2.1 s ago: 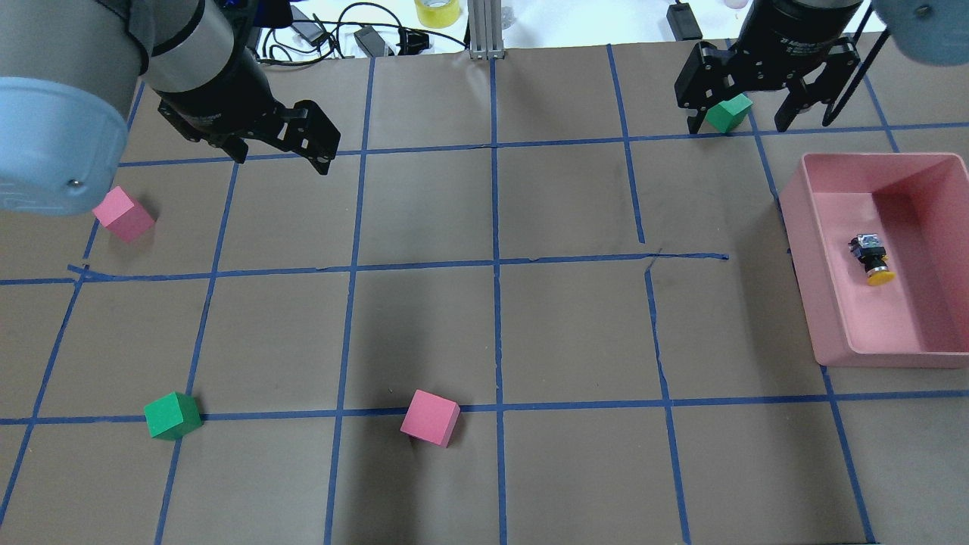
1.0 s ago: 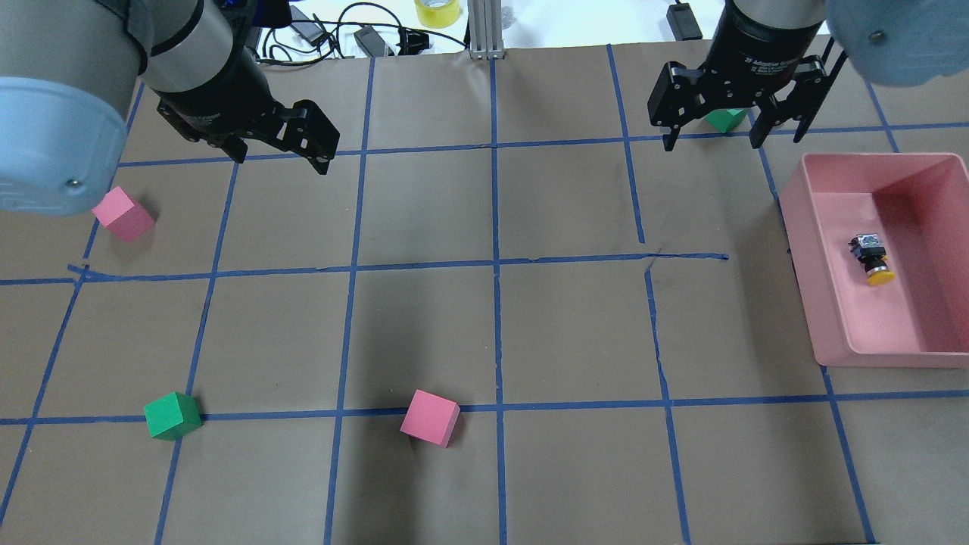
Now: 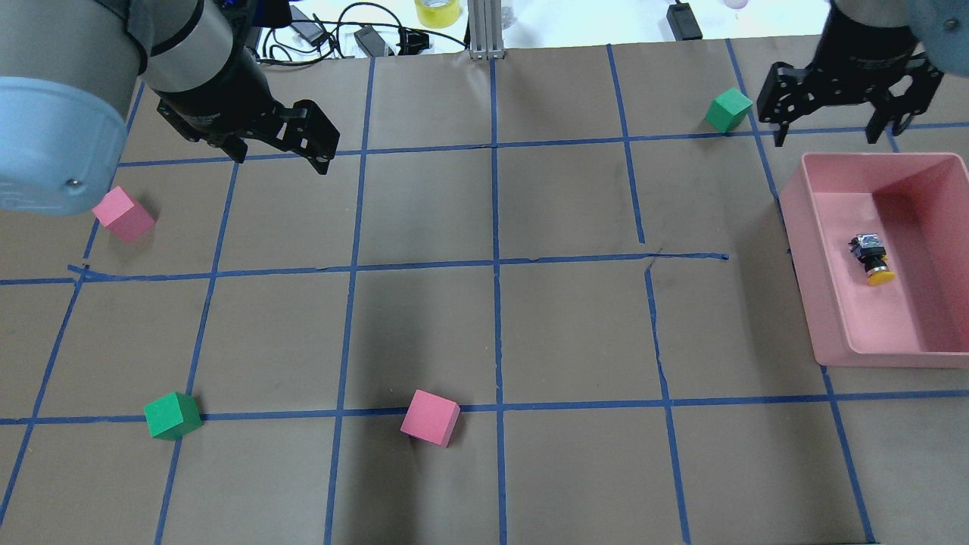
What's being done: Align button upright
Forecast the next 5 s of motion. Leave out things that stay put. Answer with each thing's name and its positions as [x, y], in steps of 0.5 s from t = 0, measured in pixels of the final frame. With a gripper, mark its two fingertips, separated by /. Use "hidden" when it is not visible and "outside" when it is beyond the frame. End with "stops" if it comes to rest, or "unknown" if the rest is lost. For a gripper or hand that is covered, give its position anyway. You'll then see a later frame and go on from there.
yellow-capped push button: [872, 259] [872, 259] [872, 259] [872, 259] [872, 259] [873, 258] [882, 245] [892, 232] [873, 178] [744, 156] [631, 169]
robot's right gripper: [795, 137]/[881, 135] [862, 150]/[939, 160] [850, 195]/[917, 207] [855, 229]/[920, 243] [859, 249]/[922, 265] [855, 256]/[915, 273] [865, 262]/[900, 272] [872, 231]/[910, 240] [846, 179]/[886, 184] [724, 158]/[761, 160] [602, 174]/[635, 178]

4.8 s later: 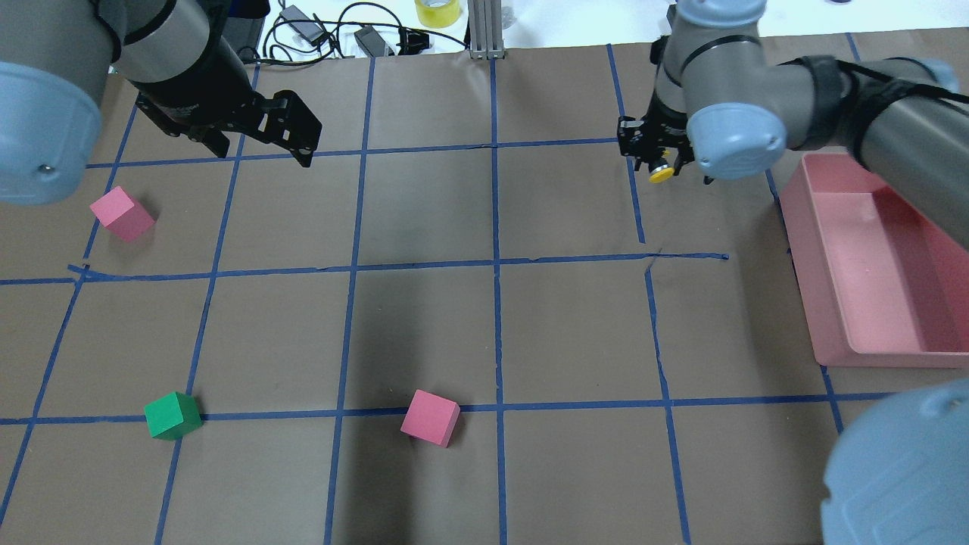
yellow-capped push button: [659, 162] [583, 180] [512, 199] [495, 205] [480, 211] [481, 216] [481, 218] [481, 218] [481, 218] [481, 218] hidden
robot's left gripper: [228, 152]/[306, 159] [239, 164]/[316, 168] [240, 164]/[317, 164] [235, 156]/[312, 156] [236, 164]/[313, 163] [228, 166]/[306, 167] [230, 172]/[308, 171] [258, 191]/[333, 183] [346, 229]/[410, 218] [405, 240]/[461, 227] [440, 227]/[491, 215]
robot's right gripper: [638, 166]/[672, 169] [551, 187]/[582, 193] [501, 200]/[529, 209] [481, 205]/[507, 217] [471, 216]/[497, 227] [471, 217]/[502, 231] [469, 207]/[517, 227] [534, 194]/[589, 209] [582, 184]/[644, 200] [583, 178]/[651, 183] [592, 174]/[660, 173]

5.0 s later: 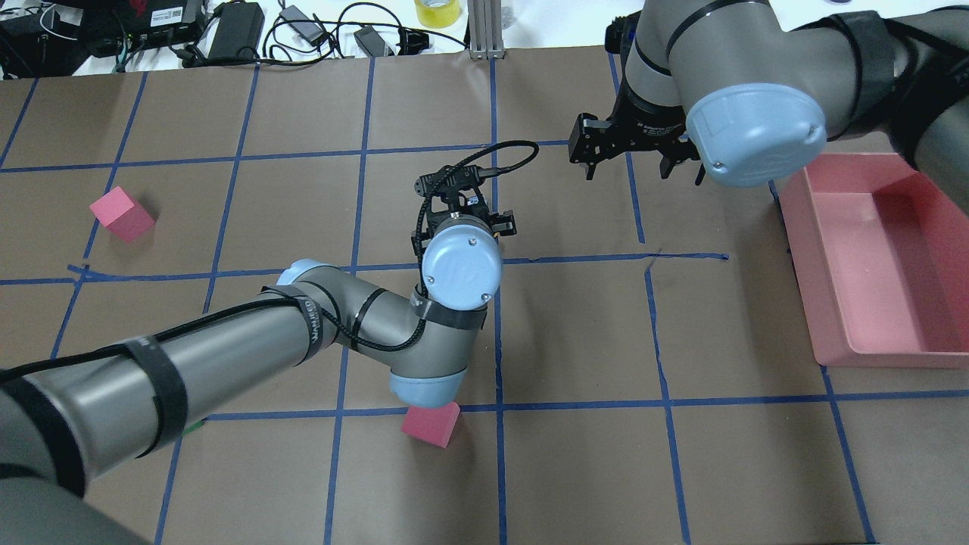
yellow-capped push button: hidden hidden hidden hidden [481, 218] [481, 218] [480, 217] [468, 194] [459, 195] [459, 210] [484, 231]
robot's left gripper: [436, 229]/[488, 217] [463, 224]/[513, 214] [465, 230]/[513, 221] [467, 232]/[511, 224] [468, 233]/[508, 227] [466, 232]/[500, 227] [471, 226]/[493, 222] [457, 202]/[481, 199] [442, 206]/[466, 202] [448, 219]/[471, 209] [477, 239]/[496, 222]
robot's right gripper: [591, 174]/[659, 173] [604, 186]/[673, 179] [630, 184]/[700, 177] [636, 180]/[707, 172] [636, 177]/[707, 169] [638, 177]/[709, 169] [642, 175]/[714, 168] [662, 175]/[735, 169] [701, 174]/[779, 171] [706, 178]/[786, 177] [706, 180]/[785, 178]

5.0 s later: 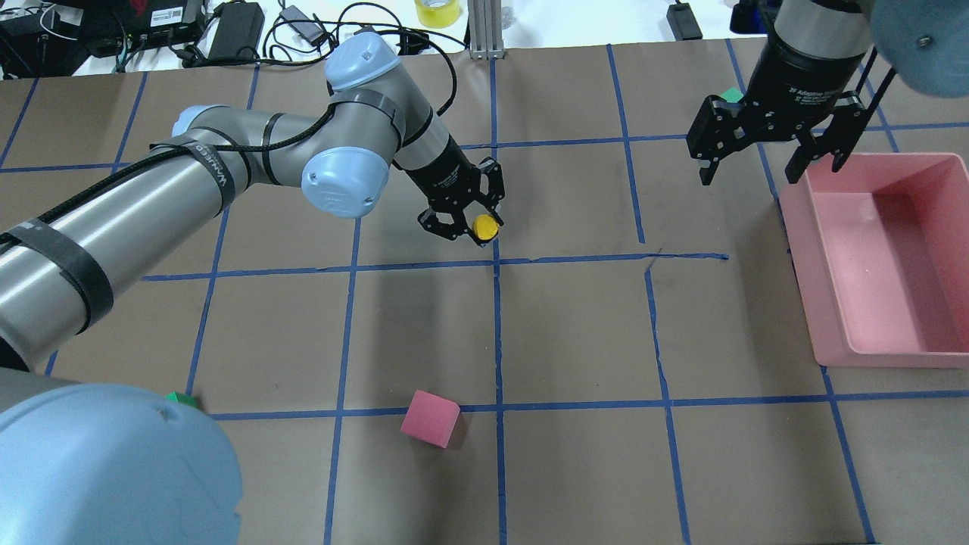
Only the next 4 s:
robot's left gripper: [477, 237]/[496, 221] [476, 249]/[492, 231] [480, 249]/[497, 228] [462, 243]/[496, 200] [407, 208]/[454, 170] [325, 193]/[392, 177] [283, 175]/[357, 174] [267, 159]/[342, 161] [243, 151]/[321, 159]
robot's right gripper: [706, 180]/[785, 178] [705, 181]/[783, 180] [704, 182]/[783, 180] [706, 182]/[784, 180] [710, 181]/[789, 179] [711, 176]/[791, 174] [710, 159]/[790, 157] [701, 145]/[778, 142] [696, 145]/[772, 142]

